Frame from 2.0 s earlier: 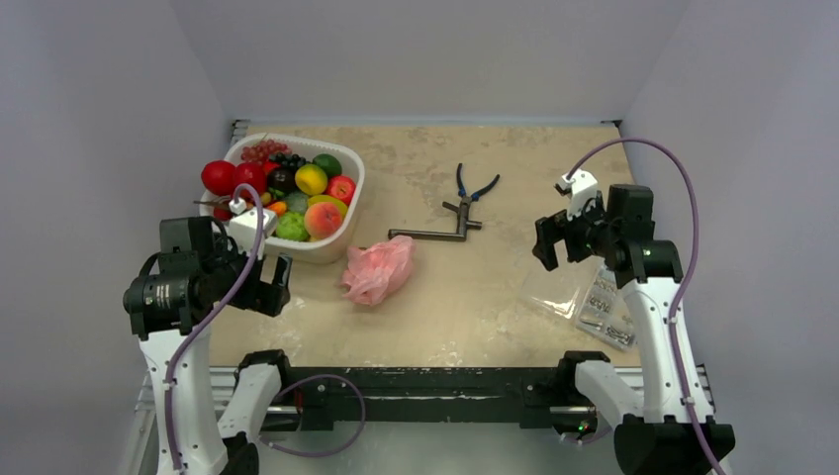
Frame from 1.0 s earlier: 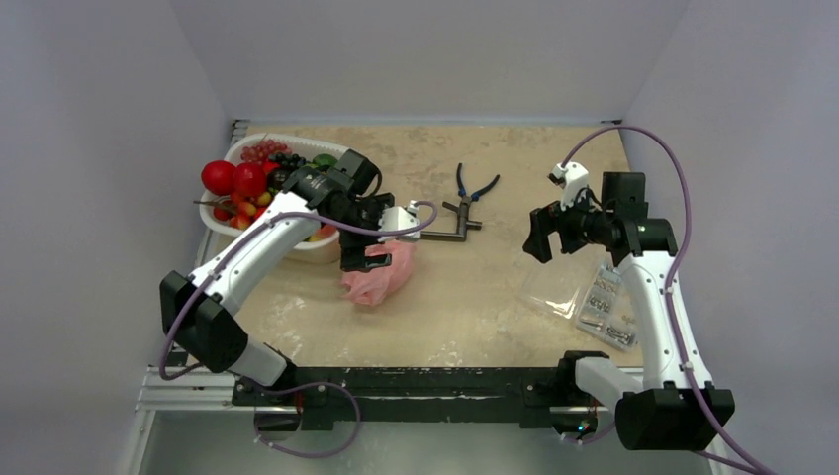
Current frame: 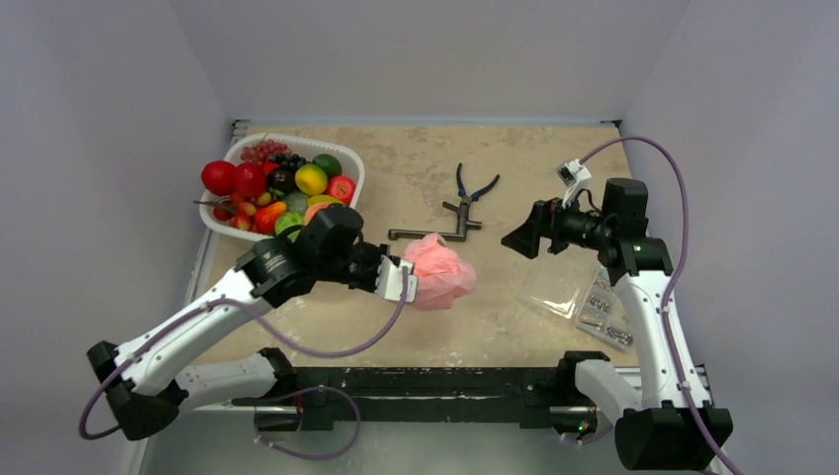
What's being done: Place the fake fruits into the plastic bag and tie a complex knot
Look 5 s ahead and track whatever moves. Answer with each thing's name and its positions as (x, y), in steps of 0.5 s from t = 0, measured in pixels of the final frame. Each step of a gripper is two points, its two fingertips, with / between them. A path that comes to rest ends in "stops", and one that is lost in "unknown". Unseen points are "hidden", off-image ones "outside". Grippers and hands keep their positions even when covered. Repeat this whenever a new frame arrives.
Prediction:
pink plastic bag: (438, 272) (460, 298) (456, 291) (453, 280) (436, 285) (462, 294) (454, 283) (452, 291) (450, 301) (455, 304) (464, 281)
robot's left gripper: (397, 269)/(397, 269) (430, 272)/(430, 272) (439, 259)/(439, 259) (429, 257)/(429, 257) (368, 316)/(368, 316) (371, 264)/(369, 317) (478, 290)/(470, 338) (459, 284)/(459, 284) (440, 289)/(440, 289) (454, 263)/(454, 263) (469, 237)/(469, 237)
robot's right gripper: (503, 239)/(526, 230) (467, 256)/(482, 252) (463, 266)/(471, 270) (472, 246)/(472, 246) (500, 216)/(500, 216) (503, 230)/(503, 230) (499, 232)/(499, 232) (501, 236)/(501, 236) (506, 227)/(511, 230) (516, 236)/(532, 222) (483, 271)/(489, 255)

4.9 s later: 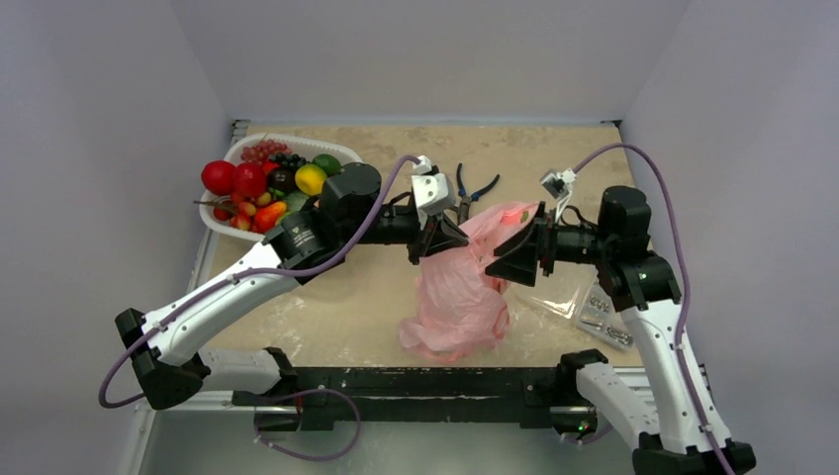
pink plastic bag: (464, 283) (465, 264) (467, 238) (460, 255) (449, 254) (439, 257) (423, 249) (417, 247) (423, 266) (425, 291) (423, 302)
robot's left gripper: (467, 240)/(467, 240) (454, 211)/(461, 238) (401, 140)/(420, 169) (414, 170)/(435, 187) (433, 183)/(441, 201) (389, 208)/(389, 208) (381, 202)/(381, 202) (381, 202)/(381, 202) (355, 192)/(375, 198) (412, 237)/(402, 291) (437, 276)/(435, 283)
robot's right gripper: (488, 267)/(494, 252) (476, 248)/(476, 248) (469, 257)/(469, 257) (458, 281)/(458, 281) (458, 280)/(458, 280) (494, 258)/(494, 258) (490, 294)/(506, 247) (442, 292)/(458, 256) (467, 273)/(467, 273) (460, 287)/(460, 287) (454, 297)/(455, 272)

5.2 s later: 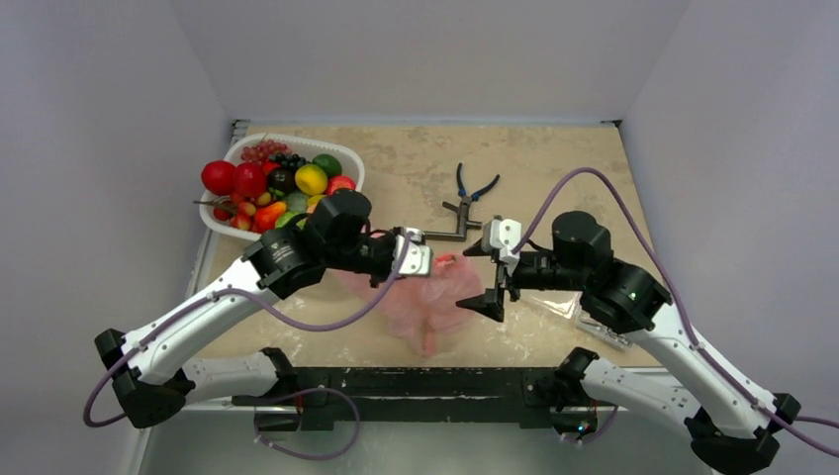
pink plastic bag: (419, 297) (421, 289) (426, 290) (428, 289) (419, 282) (415, 274) (409, 269) (417, 244) (412, 247) (415, 251) (420, 247)
robot's left gripper: (426, 270)/(426, 270) (430, 255)/(430, 255) (396, 229)/(399, 278) (449, 244)/(451, 266) (410, 247)/(410, 247) (401, 239)/(401, 239) (393, 233)/(393, 233) (377, 168)/(377, 168) (379, 189)/(379, 189) (388, 207)/(388, 207) (379, 176)/(379, 176)
robot's right gripper: (458, 301)/(463, 257) (454, 281)/(463, 256) (476, 261)/(476, 261) (475, 261)/(475, 261) (476, 290)/(495, 247) (487, 295)/(508, 253) (476, 270)/(476, 270) (495, 262)/(495, 262) (519, 292)/(536, 253) (480, 311)/(487, 265) (474, 294)/(474, 294)

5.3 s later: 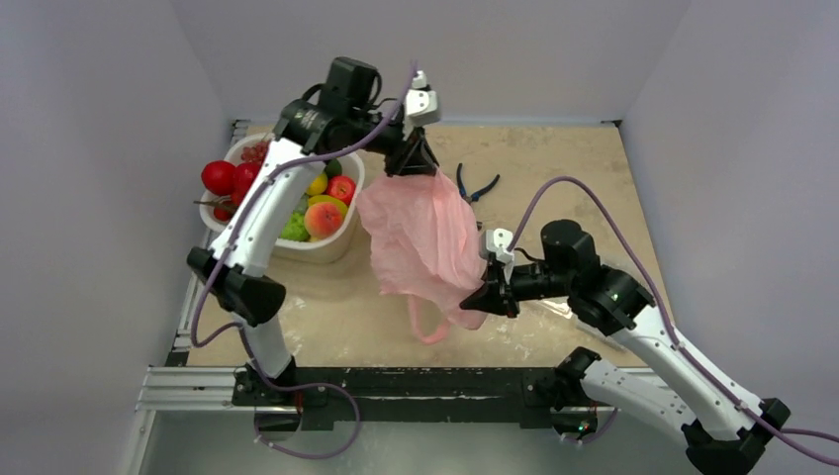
pink plastic bag: (423, 245) (449, 240) (458, 237) (463, 240) (455, 232) (461, 235) (471, 244) (470, 257) (471, 265) (457, 273) (449, 262)
robot's left gripper: (436, 166)/(437, 170) (361, 148)/(386, 178) (408, 223)/(428, 259) (456, 252)/(454, 266) (368, 313)/(368, 313) (374, 280)/(358, 317) (447, 211)/(443, 260) (494, 229)/(493, 234) (473, 208)/(473, 208) (481, 221)/(481, 221) (459, 201)/(459, 201)
robot's right gripper: (461, 304)/(461, 304) (487, 264)/(487, 264) (490, 253)/(490, 253) (490, 259)/(490, 259) (514, 232)/(514, 232) (527, 238)/(527, 238) (523, 251)/(523, 251) (521, 257)/(521, 259) (534, 240)/(564, 217) (529, 275)/(564, 236) (534, 228)/(563, 212)

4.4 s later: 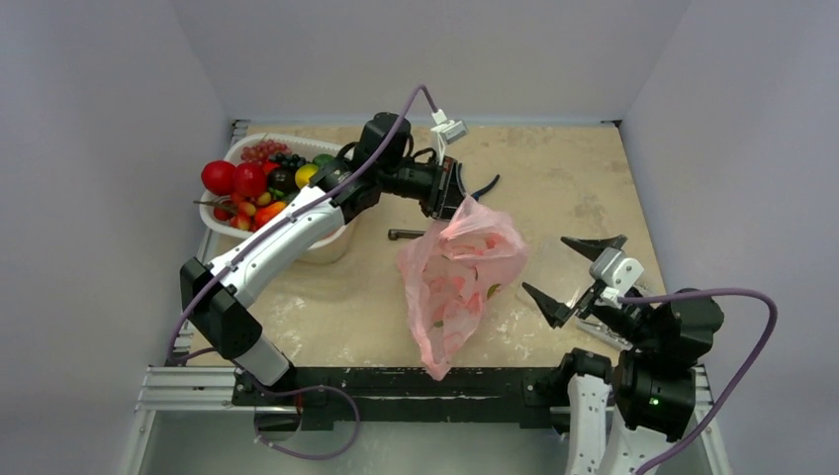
pink plastic bag: (459, 276) (451, 264) (442, 253) (443, 254) (457, 257) (446, 254) (434, 249) (440, 246) (444, 247) (441, 255) (437, 264)
robot's left gripper: (478, 219)/(478, 219) (466, 206)/(466, 206) (445, 188)/(445, 188) (450, 187)/(450, 187) (466, 199)/(466, 199) (457, 182)/(457, 182) (458, 193)/(468, 204) (384, 180)/(404, 225) (455, 254)/(457, 285) (367, 249)/(369, 259) (408, 223)/(414, 256)
robot's right gripper: (528, 278)/(562, 238) (541, 235)/(573, 214) (522, 235)/(554, 212) (472, 245)/(500, 216) (456, 221)/(490, 198) (487, 225)/(487, 225) (469, 251)/(469, 251) (483, 244)/(483, 244) (484, 240)/(484, 240) (498, 252)/(498, 252) (500, 257)/(500, 257)

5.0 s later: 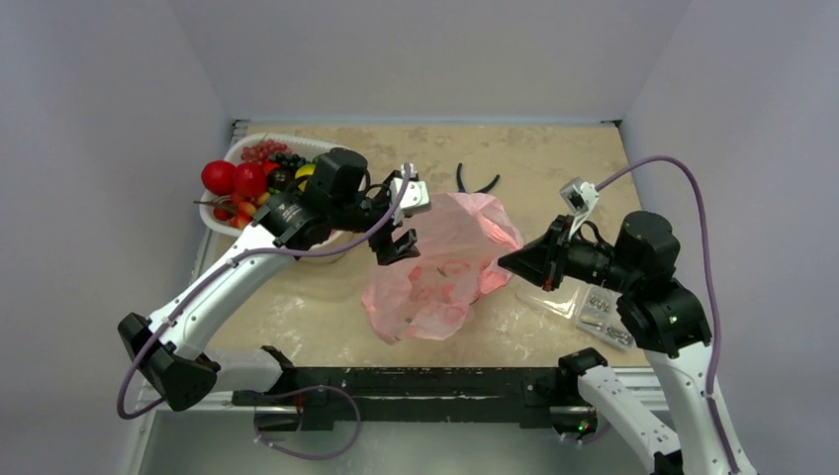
pink plastic bag: (440, 264) (448, 268) (462, 265) (464, 256) (460, 244) (456, 250) (439, 259) (426, 270) (419, 276) (425, 272) (436, 262)
robot's left gripper: (412, 218)/(420, 252) (435, 219)/(441, 237) (434, 229)/(434, 229) (433, 224)/(433, 224) (438, 198)/(444, 213) (471, 241)/(471, 247) (385, 280)/(379, 303) (425, 275)/(418, 290) (428, 287)/(420, 300) (437, 262)/(428, 287) (378, 158)/(401, 198)
robot's right gripper: (500, 258)/(500, 258) (501, 262)/(501, 262) (505, 247)/(536, 235) (504, 229)/(539, 216) (500, 229)/(500, 229) (497, 235)/(497, 235) (508, 239)/(508, 239) (494, 248)/(521, 244) (477, 243)/(504, 230) (470, 233)/(470, 233) (504, 219)/(504, 219)

